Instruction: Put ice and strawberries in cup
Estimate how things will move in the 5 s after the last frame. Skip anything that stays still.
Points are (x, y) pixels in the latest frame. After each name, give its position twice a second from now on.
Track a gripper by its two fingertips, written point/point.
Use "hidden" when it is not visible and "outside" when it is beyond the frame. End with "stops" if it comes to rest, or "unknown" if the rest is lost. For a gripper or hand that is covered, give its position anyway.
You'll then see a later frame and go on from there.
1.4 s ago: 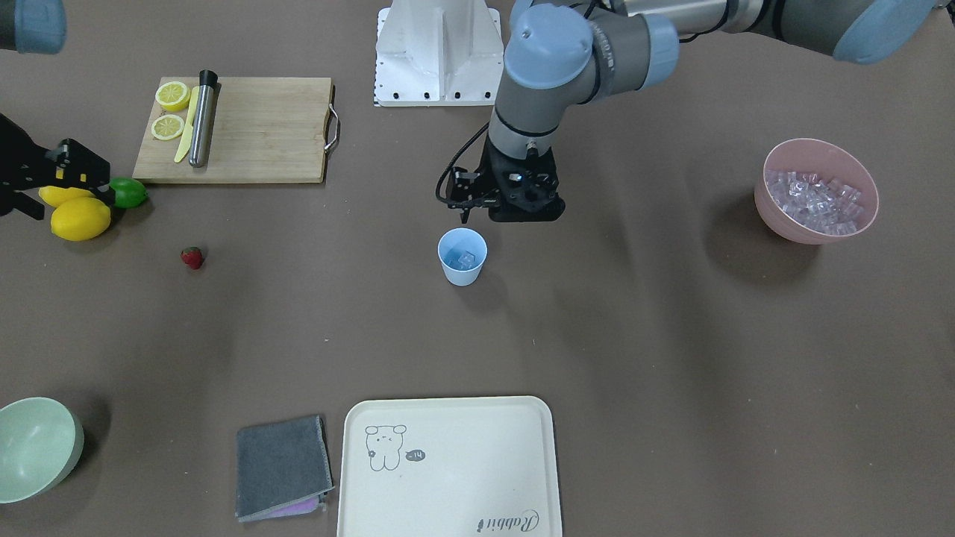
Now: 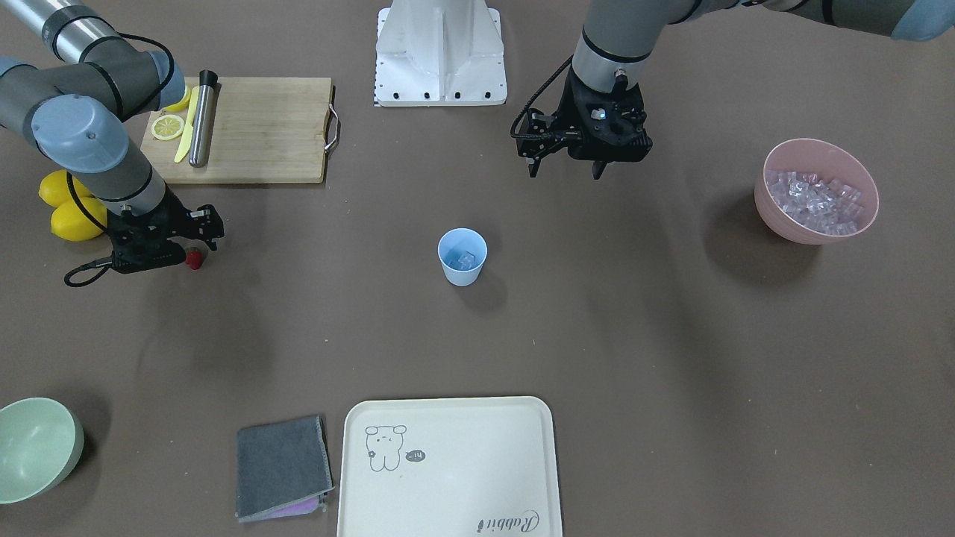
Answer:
red strawberry: (193, 258) (197, 257) (201, 255) (306, 230) (418, 209) (457, 227) (462, 242) (467, 257) stops
robot's left gripper: (593, 177)/(535, 175) (594, 175)/(536, 174) (605, 178)/(546, 177) (699, 208)/(635, 204) (792, 217)/(726, 216) (827, 211)/(761, 211) (827, 211)/(762, 212) (827, 211)/(761, 212) (907, 209)/(836, 208) outside outside
robot's right gripper: (214, 249)/(165, 259) (211, 255)/(176, 262) (207, 254)/(189, 258) (304, 222)/(285, 226) (436, 204)/(418, 207) (469, 220)/(450, 224) (472, 236)/(454, 240) (485, 234)/(439, 243) (431, 231)/(370, 241) (175, 212)/(100, 228) outside

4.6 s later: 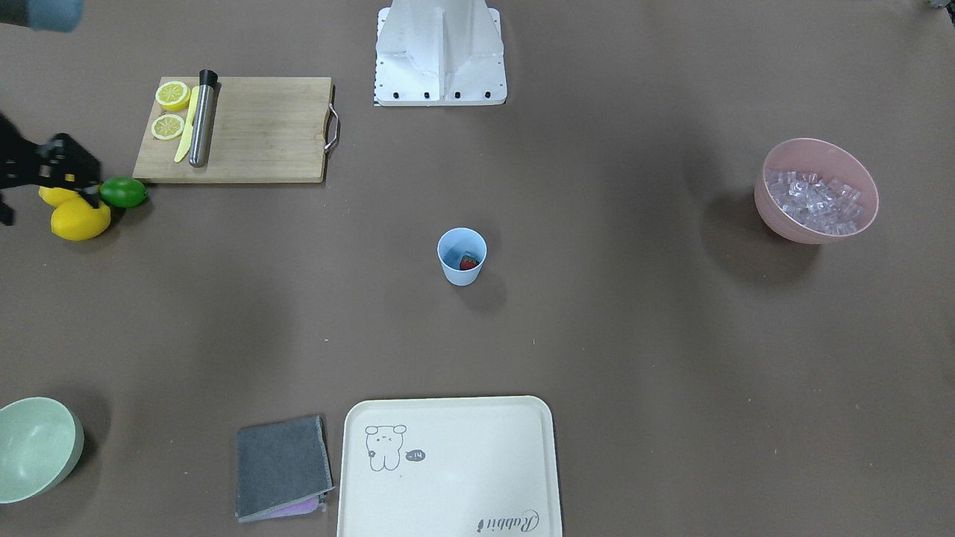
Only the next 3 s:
robot's right gripper: (98, 207)/(19, 223) outside outside outside outside outside outside

